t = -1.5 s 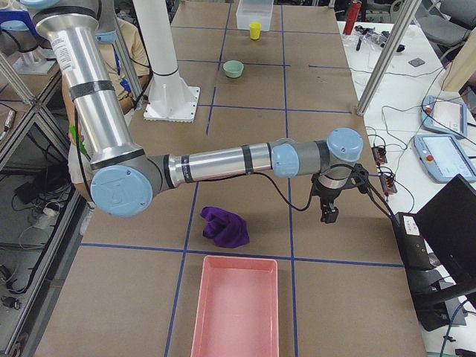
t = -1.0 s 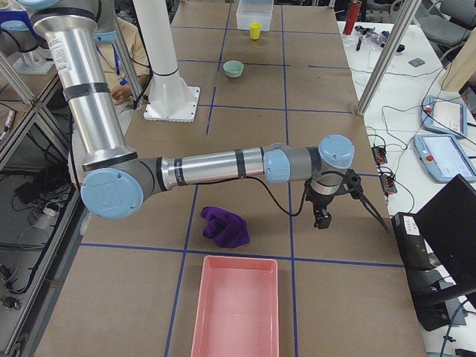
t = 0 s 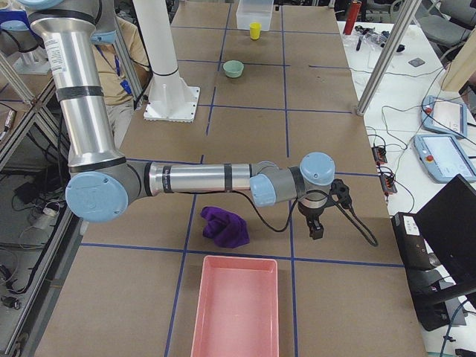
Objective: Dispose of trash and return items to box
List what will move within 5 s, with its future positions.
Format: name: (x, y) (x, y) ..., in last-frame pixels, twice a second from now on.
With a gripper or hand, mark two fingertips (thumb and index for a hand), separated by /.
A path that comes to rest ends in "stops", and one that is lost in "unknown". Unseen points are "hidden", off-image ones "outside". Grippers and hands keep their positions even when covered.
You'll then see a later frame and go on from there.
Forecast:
hand on the right: outside outside (117, 92)/(116, 100) (113, 93)/(111, 102) (112, 96)/(109, 104) (110, 96)/(107, 104) (107, 94)/(104, 102) (106, 93)/(102, 100) (105, 91)/(101, 98) (104, 89)/(100, 96) (104, 87)/(99, 95)
robot's left gripper: (281, 8)/(276, 13) (267, 12)/(267, 18) (255, 16)/(255, 21) (250, 21)/(251, 27) (251, 22)/(251, 28) (252, 23)/(252, 28) (254, 23)/(255, 29) (256, 24)/(257, 30) (259, 24)/(260, 30) (259, 26)/(260, 31) (257, 30)/(257, 34)
robot's right gripper: (304, 211)/(313, 235) (304, 208)/(313, 231) (304, 198)/(313, 221) (299, 196)/(308, 218) (297, 198)/(305, 221) (296, 198)/(304, 221) (295, 198)/(303, 221) (294, 198)/(302, 221) (293, 199)/(301, 222) (292, 200)/(299, 223) (289, 201)/(296, 224)

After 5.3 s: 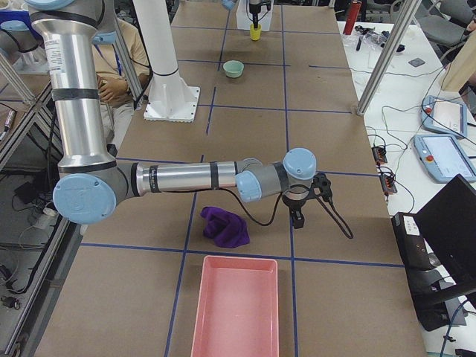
yellow cup: (255, 32) (255, 29) (255, 26) (254, 22) (258, 12) (262, 2) (259, 9) (258, 14) (258, 17) stops
hand on the left: (102, 79)/(107, 83) (102, 79)/(107, 83) (102, 79)/(107, 83) (102, 79)/(107, 83) (102, 79)/(107, 83) (102, 79)/(107, 83) (101, 78)/(106, 83) (99, 75)/(105, 82) (96, 72)/(104, 81) (94, 69)/(103, 80) (94, 69)/(104, 78)
robot's left gripper: (255, 31)/(255, 36) (253, 33)/(253, 34) (252, 33)/(252, 33) (255, 24)/(255, 25) outside outside (259, 12)/(259, 12) (259, 17)/(259, 17) (269, 9)/(266, 13) (280, 2)/(279, 7) (273, 20)/(273, 23)
robot's right gripper: (289, 201)/(295, 224) (288, 199)/(294, 222) (288, 197)/(294, 221) (289, 196)/(295, 219) (290, 193)/(295, 217) (289, 192)/(295, 215) (287, 188)/(291, 211) (268, 178)/(269, 200) (245, 196)/(242, 217) (233, 204)/(227, 224) (230, 204)/(224, 223)

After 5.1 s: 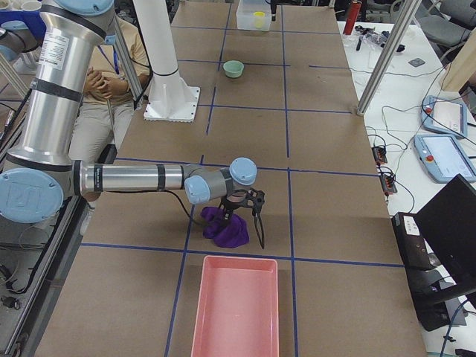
purple cloth: (225, 227) (226, 224) (239, 212) (257, 194) (271, 188) (263, 237) (254, 286) (242, 300) (232, 312) stops
pale green bowl: (234, 69) (234, 69) (234, 69) (234, 70) (235, 69) (245, 62) (255, 54) (264, 27) (272, 2) (266, 1) (259, 1)
robot's left gripper: (272, 22)/(272, 26) (254, 47)/(254, 53) (241, 60)/(241, 66) (237, 64)/(236, 71) (235, 69)/(235, 72) (237, 68)/(237, 69) (255, 55)/(255, 55) (273, 30)/(273, 30) outside outside outside
robot's right gripper: (229, 204)/(224, 223) (228, 212)/(227, 217) (241, 191)/(241, 191) (259, 171)/(259, 171) (274, 165)/(273, 166) (275, 210)/(275, 211) (254, 270)/(254, 271) (223, 293)/(223, 294) (230, 286)/(228, 307) (259, 260)/(259, 293) (276, 214)/(276, 242)

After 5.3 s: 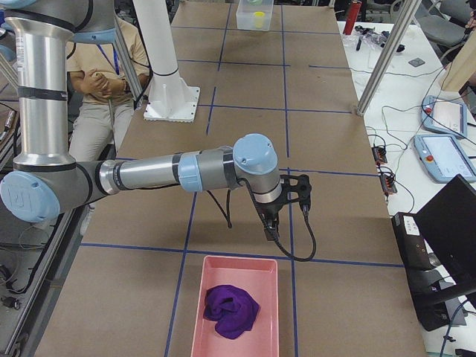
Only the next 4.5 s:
pale green bowl: (254, 0) (255, 6) (256, 10) stops
robot's left gripper: outside (256, 5)/(256, 6) outside/(268, 2) outside outside outside stops
robot's right gripper: (276, 205)/(276, 234) (276, 194)/(275, 222) (275, 191)/(275, 217) (274, 190)/(273, 216) (271, 188)/(270, 213) (268, 186)/(268, 210) (268, 186)/(269, 210) (277, 184)/(278, 208) (278, 182)/(279, 206) (273, 178)/(274, 202)

